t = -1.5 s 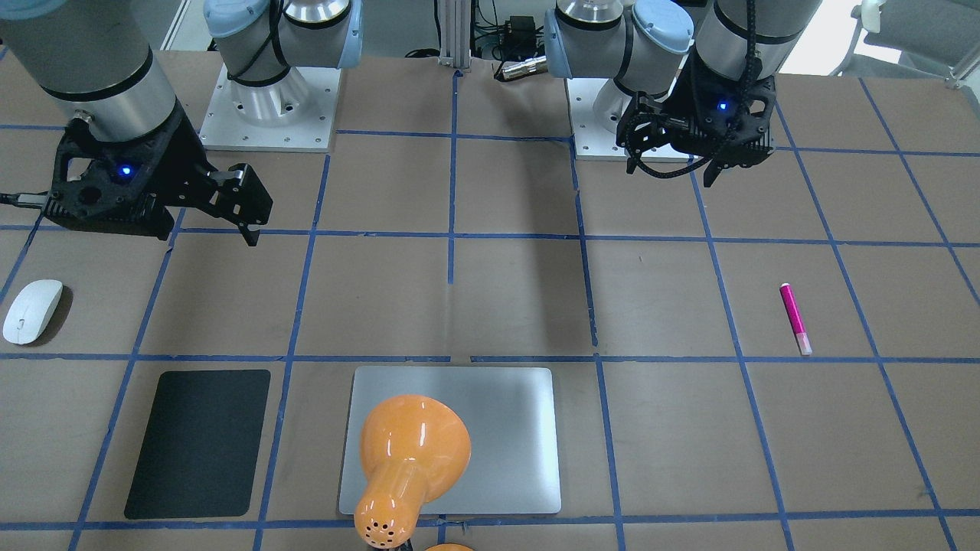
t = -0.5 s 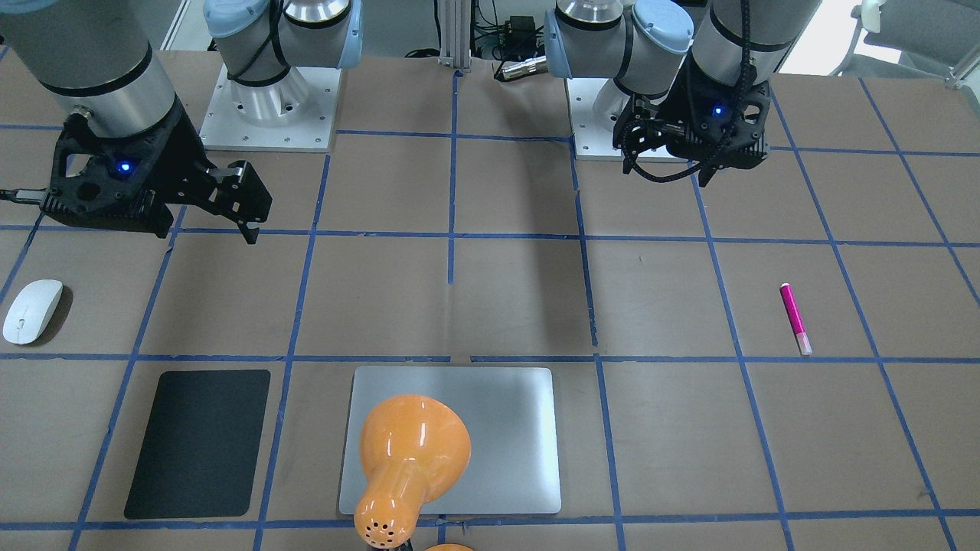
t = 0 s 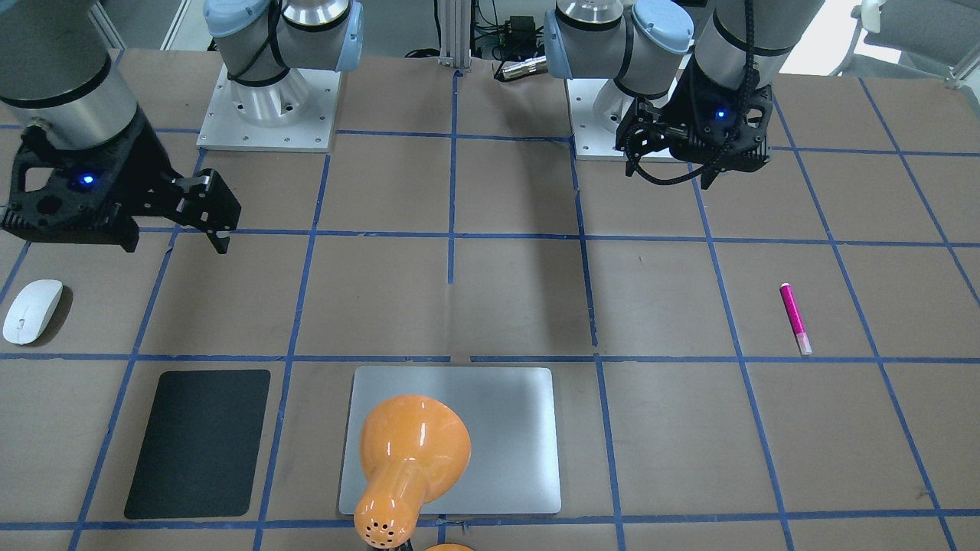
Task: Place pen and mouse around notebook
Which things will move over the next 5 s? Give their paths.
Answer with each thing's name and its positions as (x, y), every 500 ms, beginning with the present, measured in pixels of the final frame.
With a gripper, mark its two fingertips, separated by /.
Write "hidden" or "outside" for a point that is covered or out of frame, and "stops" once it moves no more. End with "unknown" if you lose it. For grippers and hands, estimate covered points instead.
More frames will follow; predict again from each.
white computer mouse: (32, 311) (32, 311) (32, 311) (32, 311) (32, 311) (32, 311) (31, 311) (28, 317) (16, 344) (78, 401) (163, 445)
pink pen: (795, 318) (795, 318) (795, 318) (795, 318) (795, 318) (795, 318) (795, 318) (794, 318) (792, 318) (797, 324) (769, 339)
robot's left gripper: (698, 185)/(630, 173) (737, 196)/(669, 190) (815, 234)/(756, 238) (836, 278)/(782, 279) (843, 311)/(791, 309) (828, 321)/(782, 319) (813, 322)/(776, 320) (809, 325)/(777, 323) (799, 326)/(786, 325) (799, 326)/(790, 325) (787, 349)/(777, 350)
robot's right gripper: (224, 248)/(141, 246) (115, 295)/(35, 297) (1, 325)/outside (17, 338)/outside (46, 331)/outside (55, 312)/(1, 309) (61, 307)/(8, 305) (51, 308)/(15, 306) (32, 324)/outside (93, 395)/(48, 396) (208, 444)/(167, 442)

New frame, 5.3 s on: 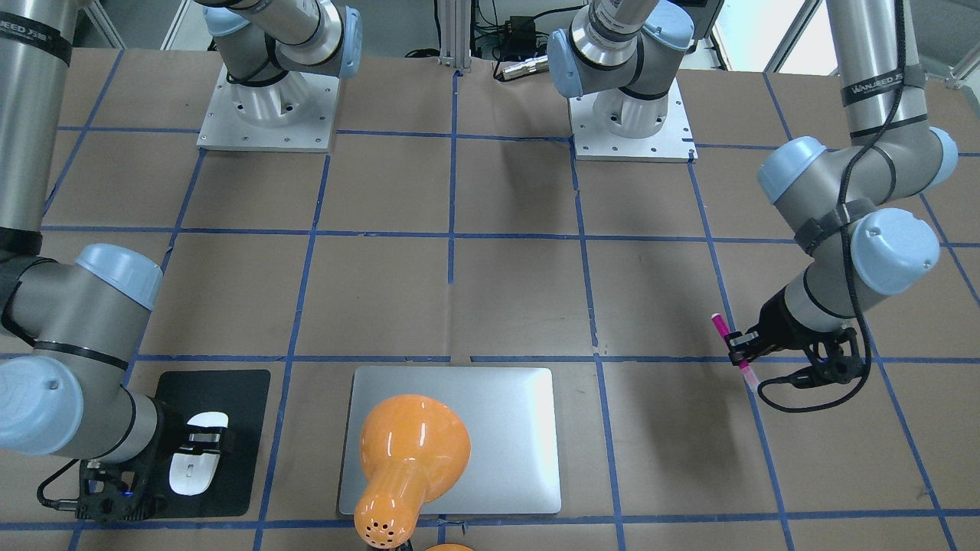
pink pen: (735, 350) (642, 342) (554, 332) (508, 316) (462, 299) (456, 302) (452, 306) stops
robot's left gripper: (744, 357)/(734, 359) (649, 353)/(641, 357) (560, 335)/(552, 341) (506, 316)/(500, 323) (470, 299)/(465, 307) (459, 299)/(456, 307) (457, 303)/(455, 312) (458, 303)/(455, 316) (463, 294)/(449, 335) (511, 314)/(471, 348) (577, 322)/(522, 342)
robot's right gripper: (225, 445)/(185, 444) (224, 436)/(184, 435) (226, 427)/(186, 426) (213, 435)/(147, 432) (189, 378)/(110, 376) (220, 248)/(140, 248) (236, 223)/(158, 220) (231, 243)/(147, 243) (250, 245)/(169, 248) (251, 252)/(169, 256) (253, 242)/(170, 246)

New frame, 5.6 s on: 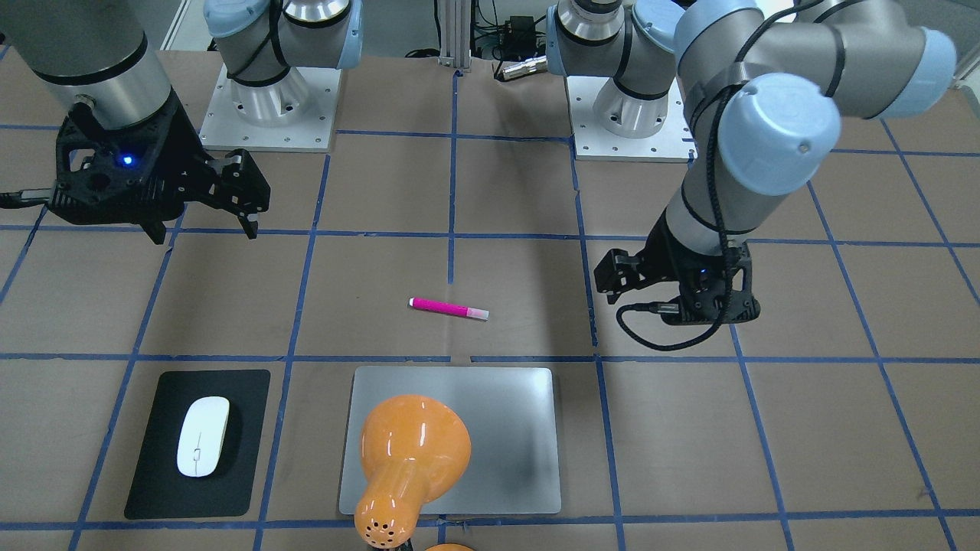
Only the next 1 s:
robot's left gripper: (674, 296)/(608, 300) (704, 227)/(635, 225) (726, 230)/(656, 224)

